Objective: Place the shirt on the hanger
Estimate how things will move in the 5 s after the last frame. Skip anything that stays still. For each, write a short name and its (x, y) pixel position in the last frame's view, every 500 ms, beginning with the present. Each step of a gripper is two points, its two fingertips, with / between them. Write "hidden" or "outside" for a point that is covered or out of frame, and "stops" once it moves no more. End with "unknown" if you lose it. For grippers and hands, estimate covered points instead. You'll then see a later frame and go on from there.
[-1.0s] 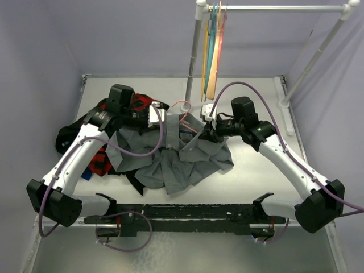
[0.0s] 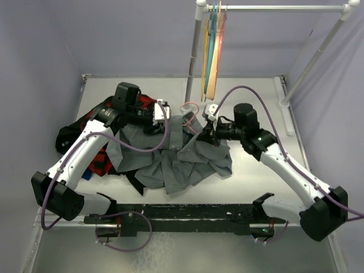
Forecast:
grey button-up shirt: (172, 153) (184, 151) (198, 147) (228, 136) (255, 112) (263, 103) (268, 100) (272, 93) stops
pink wire hanger: (185, 125) (209, 121) (235, 113) (270, 93) (295, 54) (306, 43) (313, 37) (319, 29) (315, 31) (317, 34) (319, 35)
robot's left gripper: (169, 120)/(169, 131) (144, 75)/(158, 96) (115, 49)/(141, 68) (114, 61)/(139, 79) (114, 68)/(138, 85) (110, 68)/(135, 85) (109, 68)/(135, 84) (110, 69)/(135, 85) (112, 69)/(136, 84) stops
robot's right gripper: (196, 136)/(196, 136) (218, 139)/(219, 138) (238, 139)/(239, 139) (272, 106)/(273, 107) (294, 66)/(294, 66) (305, 55)/(306, 55) (313, 53)/(313, 53) (317, 42)/(317, 42) (311, 44)/(312, 44) (318, 48)/(318, 48) (317, 48)/(317, 48)

